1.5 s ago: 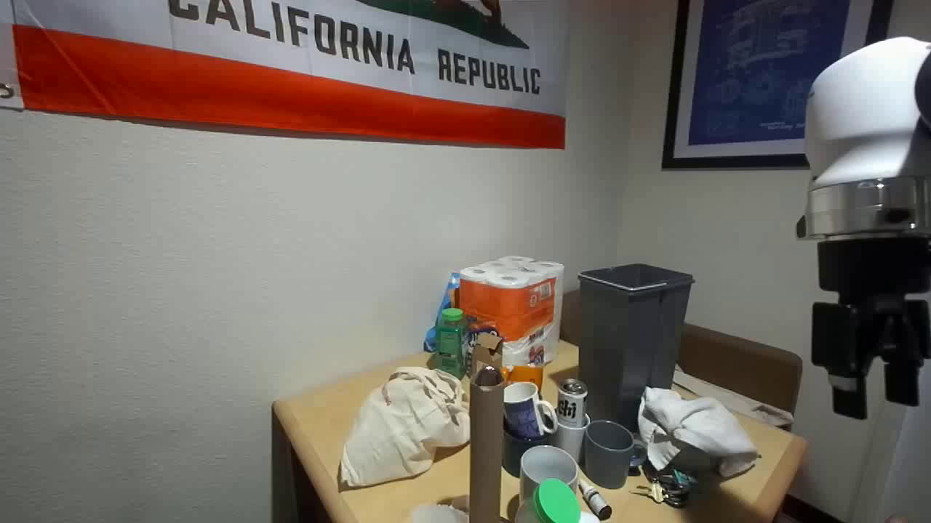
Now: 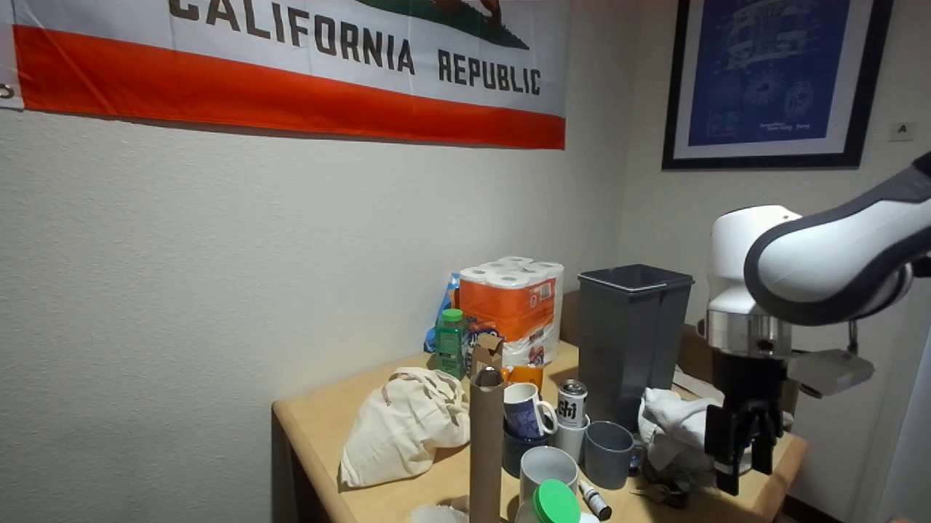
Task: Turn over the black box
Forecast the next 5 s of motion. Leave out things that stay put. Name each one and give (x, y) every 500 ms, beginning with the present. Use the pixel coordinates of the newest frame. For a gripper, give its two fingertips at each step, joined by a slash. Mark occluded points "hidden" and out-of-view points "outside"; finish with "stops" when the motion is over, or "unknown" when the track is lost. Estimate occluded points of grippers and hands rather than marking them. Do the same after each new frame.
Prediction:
gripper: (756, 470)/(727, 488) (716, 520)/outside outside outside outside outside outside outside outside outside outside

